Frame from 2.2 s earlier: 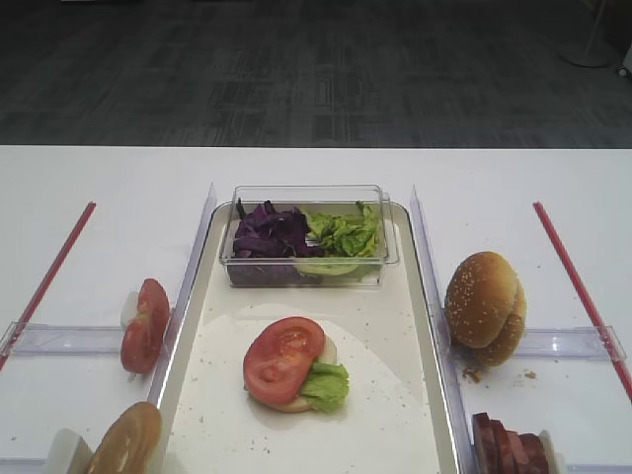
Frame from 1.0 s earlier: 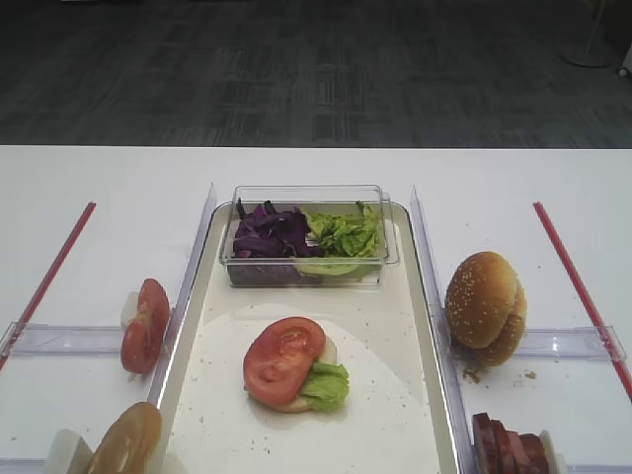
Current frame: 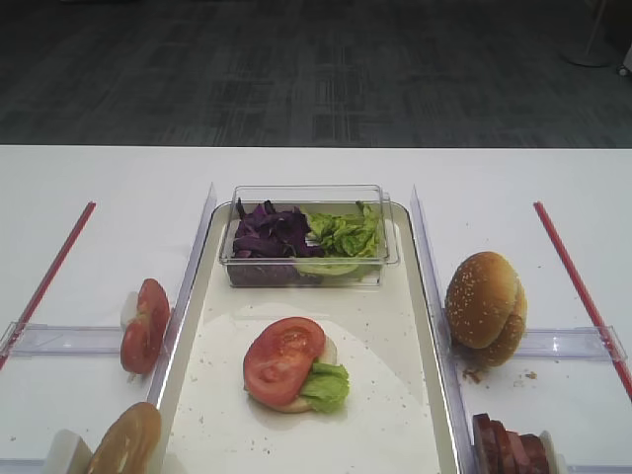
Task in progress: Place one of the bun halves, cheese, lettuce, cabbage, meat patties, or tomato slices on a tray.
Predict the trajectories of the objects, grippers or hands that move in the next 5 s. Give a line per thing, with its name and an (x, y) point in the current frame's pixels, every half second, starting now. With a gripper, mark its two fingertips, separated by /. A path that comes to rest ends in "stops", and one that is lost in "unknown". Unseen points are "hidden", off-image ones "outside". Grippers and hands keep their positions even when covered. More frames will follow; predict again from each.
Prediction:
robot's right gripper: outside outside outside outside outside outside outside outside (559, 434)/(628, 430) (457, 421)/(526, 415) (434, 436)/(503, 428)

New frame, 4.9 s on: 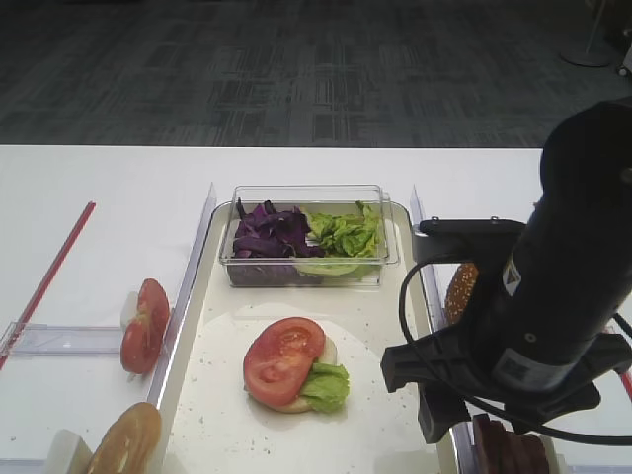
round dark red meat slice: (486, 447) (486, 447) (486, 447) (486, 447) (487, 449) (492, 451) (491, 438) (490, 421) (488, 405) (508, 395) (555, 364)
robot's right gripper: (434, 436)/(503, 428) (426, 437)/(494, 432) (423, 443)/(488, 439) (423, 452)/(486, 446) (449, 454)/(493, 448) (477, 453)/(492, 450) (479, 449)/(493, 446) (475, 397)/(490, 395) (478, 388)/(492, 386) (500, 378)/(515, 376) (552, 347)/(567, 347)

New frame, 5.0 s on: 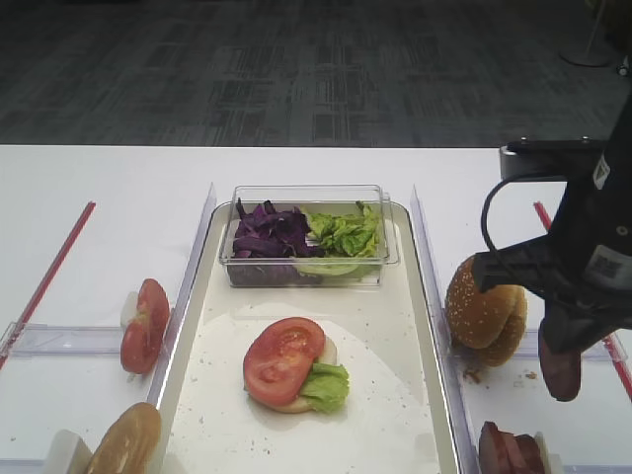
round dark red meat slice: (559, 361) (513, 347) (437, 323) (396, 306) (385, 315) (361, 299) (328, 309) (293, 328) (272, 338) stops
robot's right gripper: (553, 346)/(568, 345) (540, 342)/(554, 342) (424, 301)/(435, 303) (397, 286)/(408, 289) (387, 307)/(398, 310) (357, 273)/(367, 276) (309, 297)/(319, 300) (270, 320)/(281, 322) (272, 327)/(283, 329) (273, 320)/(283, 322) (274, 332)/(284, 334)

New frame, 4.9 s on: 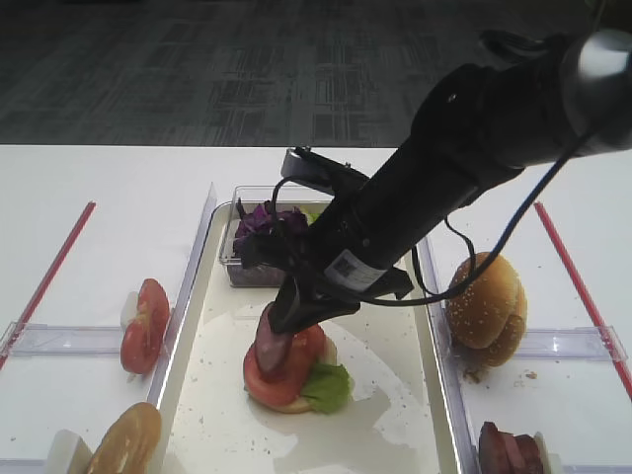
round dark red meat slice: (275, 339) (281, 344) (288, 350) (290, 351) stops
robot's right gripper: (274, 324)/(284, 325) (273, 334)/(283, 335) (251, 334)/(307, 340) (255, 337)/(313, 342) (255, 340)/(312, 344) (234, 285)/(292, 290) (241, 262)/(300, 264) (313, 282)/(366, 267) (331, 280)/(381, 260) (318, 225)/(372, 209) (327, 195)/(382, 181)

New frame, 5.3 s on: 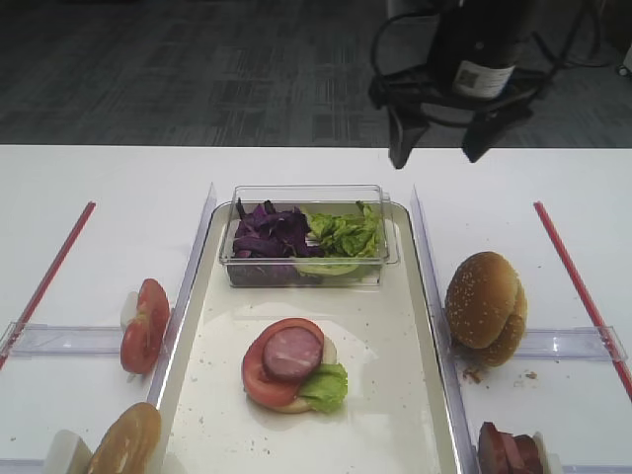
robot's right gripper: (404, 161)/(460, 156) (535, 136)/(594, 136) (566, 137)/(625, 137) (621, 200)/outside outside outside outside outside stops

